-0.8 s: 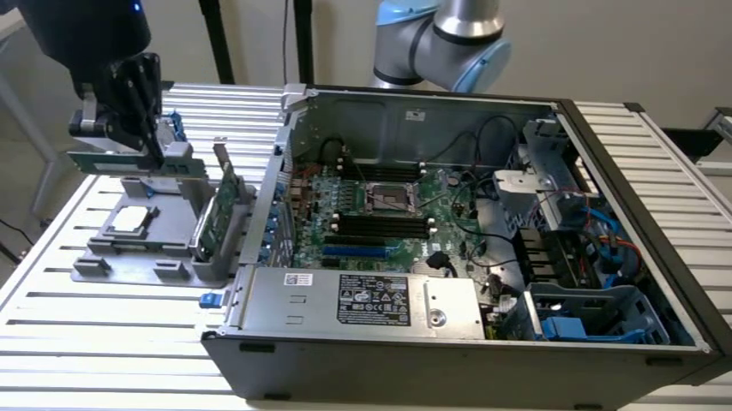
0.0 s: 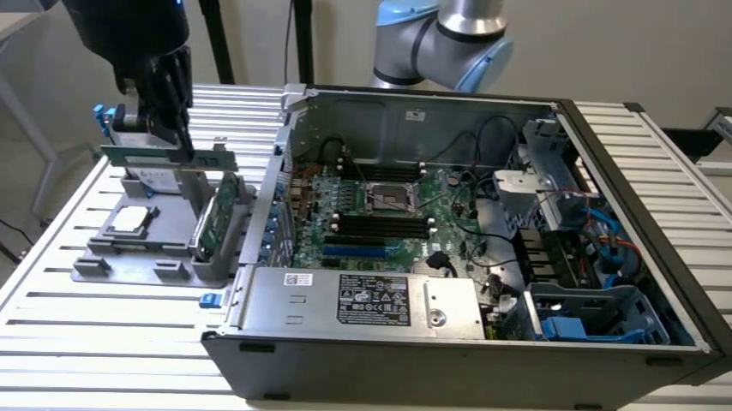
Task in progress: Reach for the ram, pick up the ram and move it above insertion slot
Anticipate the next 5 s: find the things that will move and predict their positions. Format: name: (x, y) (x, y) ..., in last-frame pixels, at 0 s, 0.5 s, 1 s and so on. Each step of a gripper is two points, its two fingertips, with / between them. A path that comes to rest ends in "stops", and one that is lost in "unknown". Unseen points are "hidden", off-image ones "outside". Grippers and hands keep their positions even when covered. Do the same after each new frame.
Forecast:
green RAM stick: (169, 158) (192, 156) (214, 155) (237, 154) (259, 153) (280, 152) (302, 152) (324, 152) (345, 151) (366, 150) (371, 144)
gripper: (188, 159)/(187, 161) (211, 156)/(210, 159) (233, 155)/(233, 157) (256, 154)/(255, 156) (278, 154)/(277, 156) (299, 153)/(299, 156) (321, 153)/(321, 155) (341, 153)/(342, 155) (362, 153)/(362, 155) (382, 152)/(382, 154) (390, 146)/(390, 148)

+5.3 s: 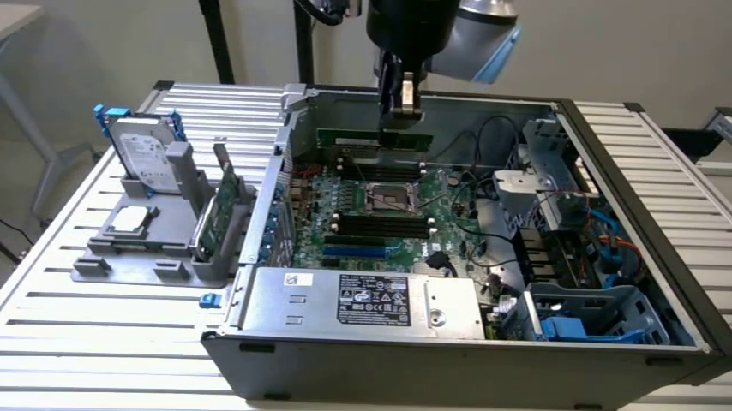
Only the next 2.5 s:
green RAM stick: (374, 140) (377, 138) (380, 135) (382, 133) (384, 130) (387, 128)
gripper: (391, 142)/(392, 144) (394, 139)/(394, 141) (396, 137)/(397, 139) (399, 131)/(399, 133) stops

